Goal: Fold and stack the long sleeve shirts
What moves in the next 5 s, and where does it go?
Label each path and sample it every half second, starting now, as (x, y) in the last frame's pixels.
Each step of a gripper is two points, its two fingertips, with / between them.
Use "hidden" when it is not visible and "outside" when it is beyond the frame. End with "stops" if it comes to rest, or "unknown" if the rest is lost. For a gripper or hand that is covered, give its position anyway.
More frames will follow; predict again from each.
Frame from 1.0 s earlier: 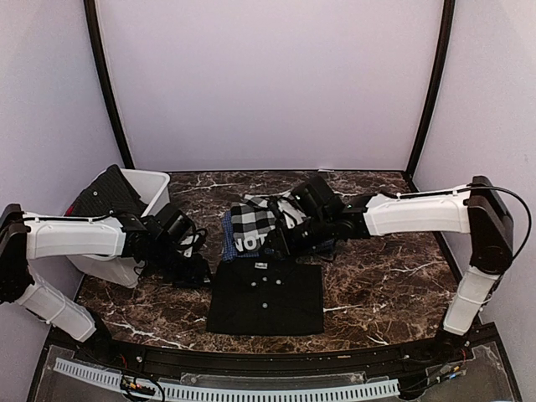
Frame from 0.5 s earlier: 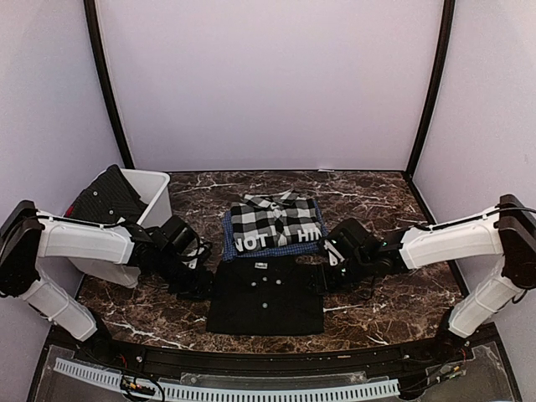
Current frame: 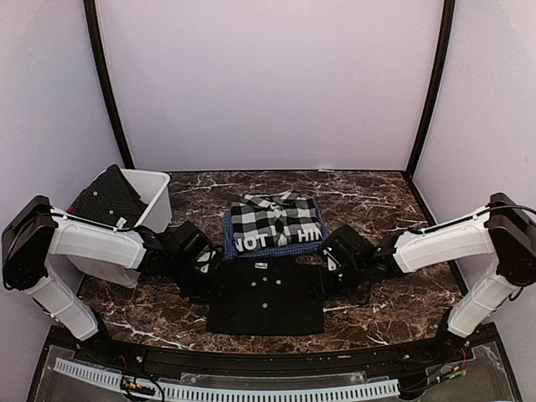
black button-up shirt: (265, 296) (265, 296) (264, 287) (266, 262) (269, 239) (272, 225) (274, 214) (274, 217) (273, 217) (264, 215) (242, 200)
black and white plaid shirt with lettering: (276, 223) (276, 223) (276, 223) (276, 223) (276, 223) (276, 223) (276, 223) (276, 223) (274, 223) (265, 221) (241, 209)
blue checked shirt: (276, 231) (276, 231) (276, 231) (276, 231) (276, 231) (276, 231) (276, 231) (276, 231) (274, 231) (265, 230) (241, 217)
left gripper: (218, 300)/(221, 288) (217, 297)/(219, 292) (215, 286)/(216, 281) (215, 263)/(216, 258) (220, 243)/(220, 237) (227, 228)/(228, 223) (232, 217)/(234, 211) (230, 224)/(233, 215) (230, 204)/(233, 193) (231, 190)/(231, 183) (220, 197)/(221, 190)
right gripper: (315, 295)/(312, 281) (316, 288)/(315, 283) (311, 272)/(310, 266) (304, 240)/(303, 234) (304, 214)/(304, 207) (308, 200)/(307, 194) (312, 192)/(311, 186) (320, 210)/(318, 201) (328, 233)/(328, 225) (312, 249)/(310, 240) (274, 238)/(271, 228)

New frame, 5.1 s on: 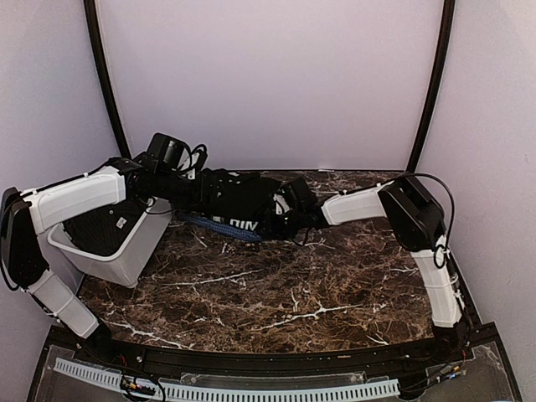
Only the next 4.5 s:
black button-up shirt: (236, 195) (226, 186) (220, 183) (217, 182) (211, 176) (208, 173) stops
black and white plaid shirt with lettering: (234, 205) (224, 194) (220, 191) (218, 190) (212, 183) (209, 181) stops
blue checked shirt: (234, 213) (225, 202) (222, 198) (221, 196) (214, 190) (211, 188) stops
left gripper: (217, 199)/(218, 192) (221, 203)/(222, 195) (238, 220)/(240, 212) (249, 219)/(251, 212) (248, 206)/(249, 199) (253, 186)/(254, 180) (263, 165)/(262, 160) (241, 155)/(239, 151) (223, 157)/(222, 152) (216, 158)/(214, 152)
right gripper: (262, 234)/(260, 224) (250, 218)/(249, 210) (268, 208)/(266, 202) (286, 204)/(284, 199) (301, 208)/(300, 204) (312, 201)/(311, 196) (323, 188)/(322, 182) (335, 172)/(334, 167) (344, 168)/(343, 162) (350, 168)/(350, 162)

